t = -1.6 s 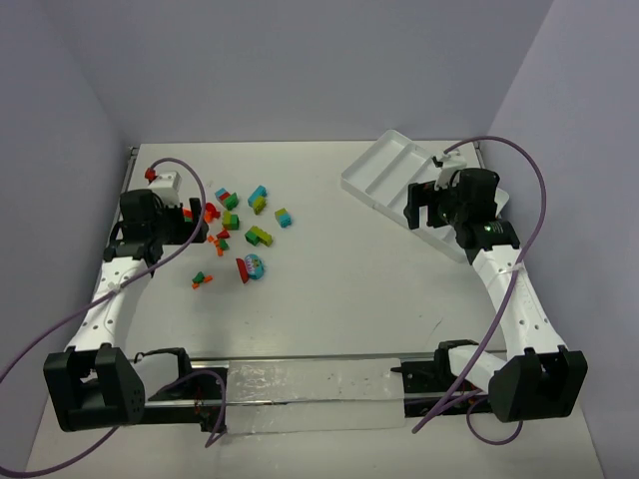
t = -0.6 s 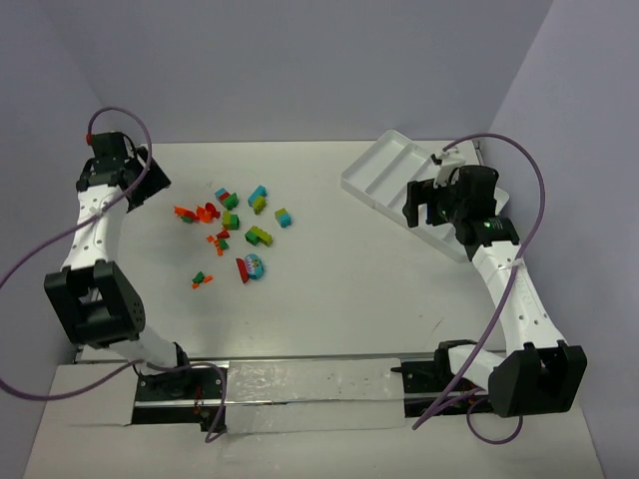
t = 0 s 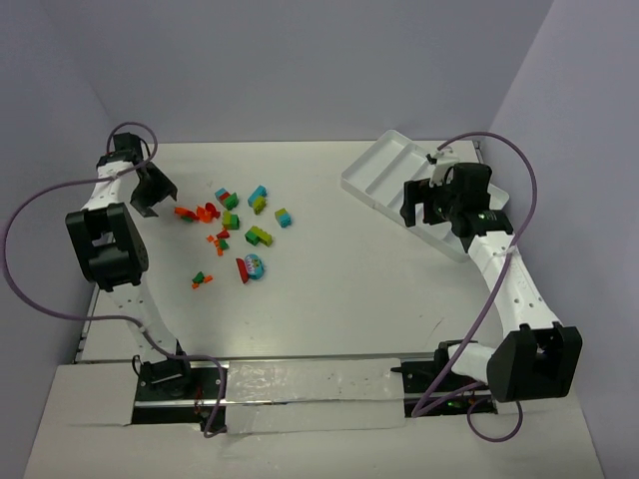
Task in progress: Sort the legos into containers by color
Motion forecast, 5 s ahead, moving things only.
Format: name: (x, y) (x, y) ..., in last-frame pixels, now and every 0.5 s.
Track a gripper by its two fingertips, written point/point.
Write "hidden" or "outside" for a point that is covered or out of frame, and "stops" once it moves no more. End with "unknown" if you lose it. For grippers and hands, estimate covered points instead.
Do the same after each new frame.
round orange lego piece: (182, 212) (181, 212) (181, 213) (181, 213) (180, 208) (180, 203) (221, 197) (240, 200) (247, 203) stops
small red lego piece: (191, 215) (191, 216) (191, 217) (191, 217) (189, 216) (186, 215) (225, 212) (245, 214) (253, 217) stops
flat green lego plate: (187, 219) (186, 220) (186, 221) (185, 221) (183, 218) (180, 215) (218, 211) (239, 213) (246, 216) stops
robot's left gripper: (158, 215)/(174, 200) (167, 222)/(180, 210) (172, 220)/(184, 209) (178, 221)/(187, 212) (179, 220)/(184, 215) (177, 213)/(180, 209) (215, 200)/(219, 197) (237, 204)/(240, 201) (244, 207)/(247, 203) (247, 208)/(250, 204) (248, 210)/(250, 207)
robot's right gripper: (401, 211)/(433, 204) (399, 211)/(430, 204) (399, 209)/(430, 203) (399, 209)/(429, 203) (397, 208)/(428, 202) (391, 207)/(419, 199) (336, 202)/(359, 188) (281, 217)/(302, 206) (254, 212)/(270, 203) (247, 212)/(259, 206) (246, 216)/(259, 209)

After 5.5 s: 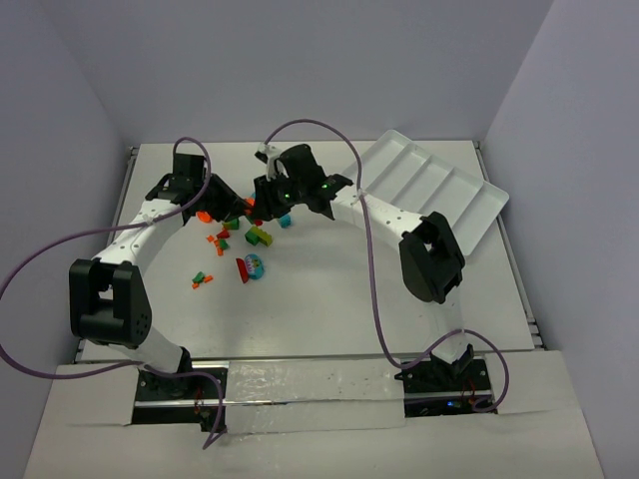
round orange lego piece: (249, 206) (247, 210) (249, 212) (245, 214) (244, 216) (241, 226) (231, 241) stops
small red lego piece: (256, 221) (257, 224) (258, 228) (261, 232) (272, 240) (280, 243) (284, 241) (279, 238) (278, 239) stops
flat green lego plate: (249, 219) (249, 223) (250, 226) (253, 230) (264, 237) (272, 241) (276, 238) (271, 237) (270, 239) (270, 242) (271, 244)
robot's left gripper: (248, 210)/(251, 207) (246, 214)/(253, 203) (247, 214)/(250, 210) (243, 216)/(246, 212) (242, 216)/(245, 212) (243, 221)/(246, 217) (230, 238)/(235, 235) (236, 238)/(251, 231) (259, 228)/(267, 229) (264, 236)/(268, 238) (266, 239)/(267, 240)
robot's right gripper: (251, 217)/(257, 214) (251, 220)/(255, 218) (252, 224)/(256, 223) (254, 227)/(257, 225) (268, 237)/(272, 235) (276, 240)/(279, 238) (280, 236)/(283, 235) (275, 232)/(277, 231) (273, 237)/(274, 237) stops

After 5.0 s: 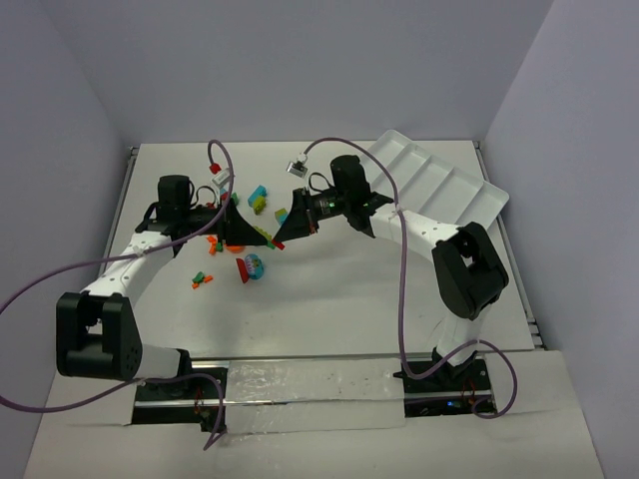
small red lego piece: (279, 244) (282, 242) (310, 181) (346, 155) hidden hidden (384, 157) stops
flat green lego plate: (271, 244) (273, 245) (271, 250) (257, 219) (253, 212) (254, 210) (261, 213) (275, 223) (275, 223) (275, 222) (295, 210)
robot's left gripper: (266, 239)/(267, 240) (267, 241)/(268, 242) (264, 244)/(265, 244) (250, 212)/(253, 212) (248, 208)/(251, 208) (249, 208)/(252, 208) (256, 206)/(259, 207) (268, 219)/(269, 218) (270, 221)/(270, 219) (270, 221)/(270, 220) (266, 225)/(270, 213)
robot's right gripper: (274, 239)/(274, 238) (278, 235)/(279, 234) (311, 169)/(313, 169) (356, 151)/(360, 152) (379, 144)/(383, 145) (373, 138)/(396, 145) (346, 144)/(366, 145) (289, 213)/(298, 199) (282, 236)/(289, 219) (274, 228)/(280, 213) (278, 222)/(278, 221)

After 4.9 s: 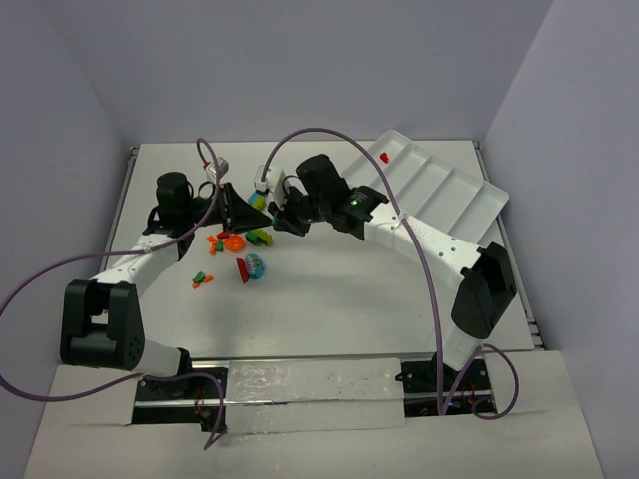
flat green lego plate: (275, 222) (351, 178) hidden hidden (401, 169) stops
small green lego brick: (199, 277) (199, 277) (199, 277) (199, 277) (199, 277) (199, 277) (199, 277) (199, 277) (198, 276) (220, 258) (244, 239)
small orange lego piece: (208, 278) (208, 278) (208, 278) (208, 278) (208, 278) (208, 278) (208, 278) (208, 278) (207, 276) (229, 257) (252, 238)
robot's left gripper: (270, 221)/(270, 219) (228, 195)/(242, 186) (205, 192)/(229, 188) (199, 197)/(225, 192) (192, 205)/(219, 203) (181, 241)/(201, 249) (191, 271)/(201, 277) (194, 273)/(202, 279) (198, 275)/(201, 278) (204, 249)/(208, 252) (246, 232)/(250, 235)
robot's right gripper: (276, 224)/(276, 223) (349, 184)/(350, 183) (412, 159)/(414, 159) (409, 156)/(411, 156) (401, 157)/(420, 154) (379, 142)/(408, 136) (354, 168)/(380, 159) (353, 170)/(379, 161) (351, 171)/(377, 161) (321, 195)/(340, 192) (297, 205)/(303, 207)

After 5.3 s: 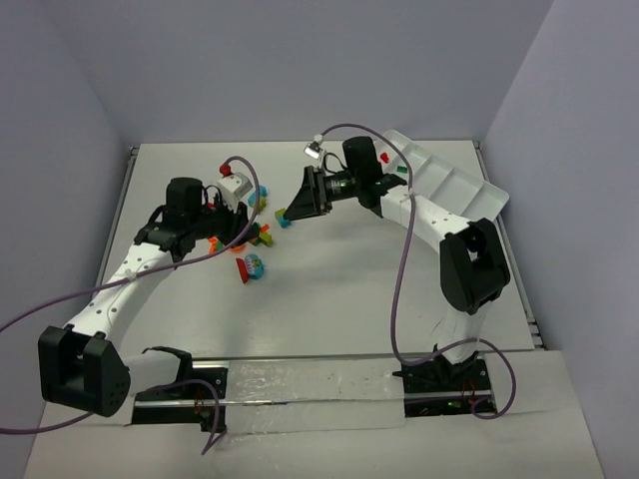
small green lego brick: (257, 230) (262, 231) (266, 231) (266, 230) (265, 219) (264, 209) (263, 204) hidden hidden hidden hidden
small orange lego piece: (265, 228) (269, 232) (272, 234) (273, 236) hidden hidden (428, 180) stops
small orange lego piece: hidden (260, 241) (263, 241) (262, 239) (262, 229) (262, 218) (261, 212) (260, 199) (249, 185) (239, 182) (240, 182)
robot's left gripper: (255, 229)/(259, 232) (262, 233)/(266, 236) (265, 232)/(269, 235) (263, 229)/(267, 233) (260, 213)/(264, 215) (262, 205)/(267, 207) (262, 202)/(266, 204) (261, 197)/(266, 199) (245, 178)/(249, 175) (230, 177)/(234, 173) (235, 179)/(239, 175)
robot's right gripper: (284, 216)/(288, 217) (271, 232)/(277, 231) (272, 238)/(274, 238) (274, 242)/(275, 241) (353, 193)/(354, 193) (423, 173)/(424, 173) (431, 172)/(437, 172) (414, 175)/(428, 177) (307, 167)/(319, 163) (266, 186)/(276, 186) (246, 191)/(257, 193)

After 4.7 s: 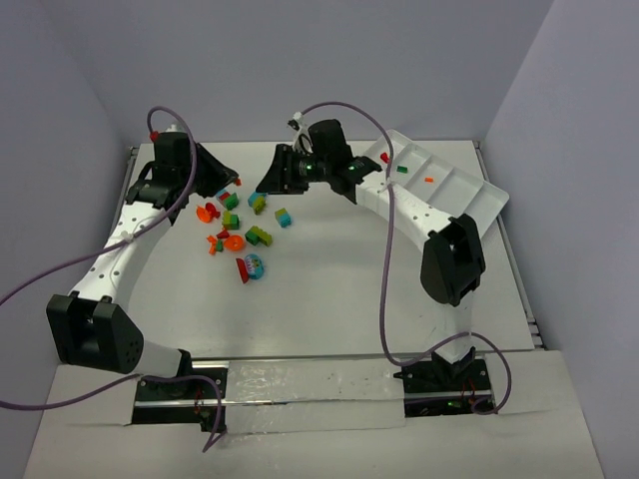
small green lego brick: hidden hidden hidden hidden hidden hidden hidden hidden hidden (274, 207) (275, 221)
small orange lego piece: (238, 182) (242, 182) hidden hidden hidden hidden hidden hidden hidden (432, 191) (429, 192)
robot's left gripper: (232, 178)/(236, 174) (238, 180)/(241, 176) (238, 181)/(242, 177) (242, 181)/(245, 177) (243, 183)/(246, 179) (213, 179)/(216, 175) (249, 198)/(253, 198) (258, 199)/(263, 199) (268, 203)/(273, 204) (271, 208)/(275, 209) (276, 224)/(278, 228)
robot's right gripper: (256, 190)/(267, 191) (238, 190)/(248, 191) (240, 191)/(244, 191) (240, 189)/(246, 190) (246, 193)/(247, 193) (288, 180)/(289, 180) (418, 173)/(419, 173) (428, 180)/(429, 181) (427, 174)/(439, 177) (427, 158)/(445, 162) (386, 175)/(400, 179)

